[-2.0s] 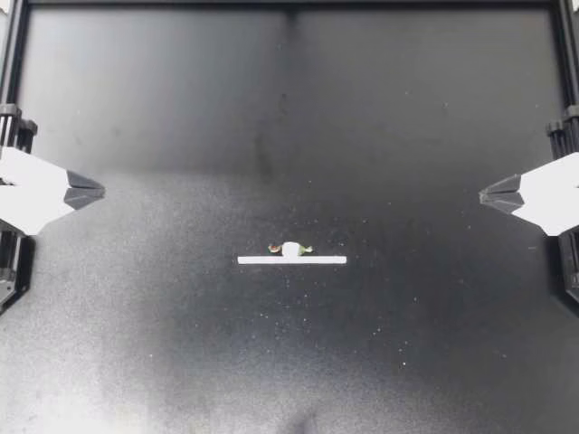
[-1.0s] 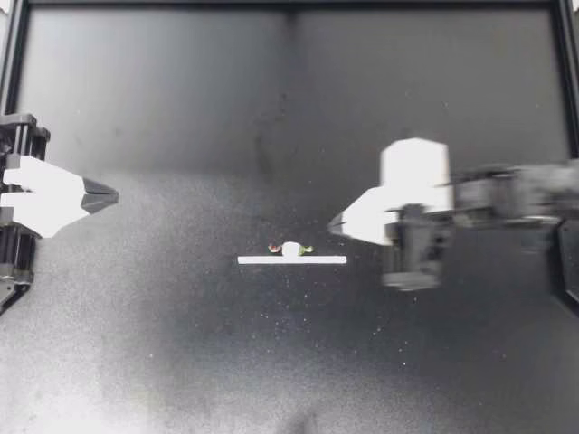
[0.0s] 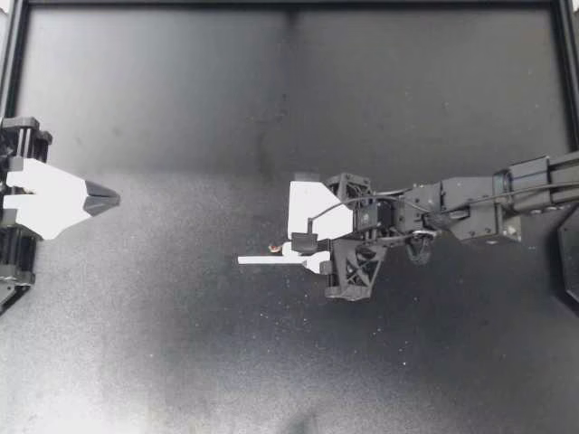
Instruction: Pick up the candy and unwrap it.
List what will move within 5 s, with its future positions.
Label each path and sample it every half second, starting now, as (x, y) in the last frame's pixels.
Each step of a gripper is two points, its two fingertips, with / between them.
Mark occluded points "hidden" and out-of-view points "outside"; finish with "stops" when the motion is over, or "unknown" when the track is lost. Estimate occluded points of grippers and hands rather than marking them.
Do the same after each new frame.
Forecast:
wrapped candy: (290, 249) (288, 249) (286, 246) (282, 240) (276, 233) (273, 228) (276, 231) (280, 227) stops
robot's left gripper: (105, 197)/(104, 201) (105, 197)/(105, 202) (112, 200)/(112, 205) (157, 192)/(155, 242) (218, 194)/(216, 250) (236, 198)/(233, 253) (244, 222)/(243, 235) (243, 227)/(243, 227) (242, 225)/(242, 225) (245, 223)/(245, 223) (245, 221)/(245, 221)
robot's right gripper: (310, 266)/(311, 227) (311, 259)/(311, 239) (312, 248)/(312, 247) (307, 236)/(307, 235) (305, 231)/(306, 230) (301, 230)/(301, 229) (303, 232)/(303, 231) (309, 232)/(309, 231) (318, 228)/(318, 228) (309, 228)/(309, 227) (312, 232)/(312, 231)

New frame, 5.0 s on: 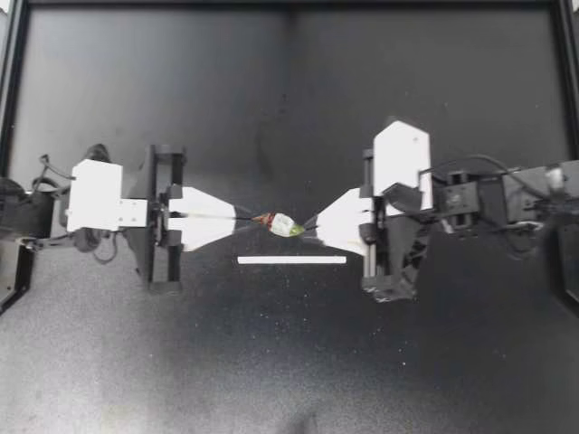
wrapped candy: (280, 224) (282, 222) (281, 225) (280, 227) (278, 230) (277, 237) (275, 240) (274, 241) (274, 243) (276, 244) (279, 232)
robot's left gripper: (245, 221)/(245, 221) (241, 223)/(241, 223) (249, 222)/(249, 222) (243, 224)/(243, 224) (243, 231)/(243, 231) (243, 231)/(243, 231) (242, 232)/(242, 232) (245, 203)/(243, 262) (271, 206)/(271, 259) (267, 192)/(271, 239) (267, 208)/(267, 254)
robot's right gripper: (312, 232)/(312, 231) (318, 227)/(318, 226) (308, 227)/(309, 226) (300, 250)/(304, 199) (286, 250)/(290, 200) (285, 236)/(287, 214) (286, 226)/(286, 226) (286, 226)/(286, 226) (287, 233)/(287, 233) (291, 245)/(291, 245) (294, 226)/(294, 225)

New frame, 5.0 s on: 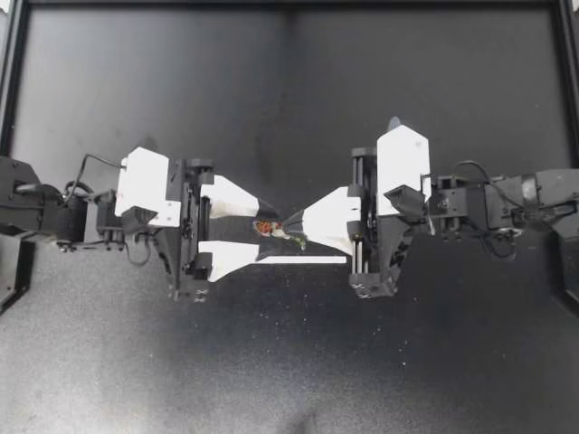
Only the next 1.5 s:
wrapped candy: (279, 232) (280, 253) (284, 256) (284, 257)
robot's left gripper: (267, 208)/(267, 254) (273, 186)/(279, 228) (268, 211)/(268, 257) (275, 223)/(270, 272)
robot's right gripper: (294, 226)/(294, 225) (295, 249)/(295, 249) (299, 247)/(299, 247) (299, 244)/(299, 244)

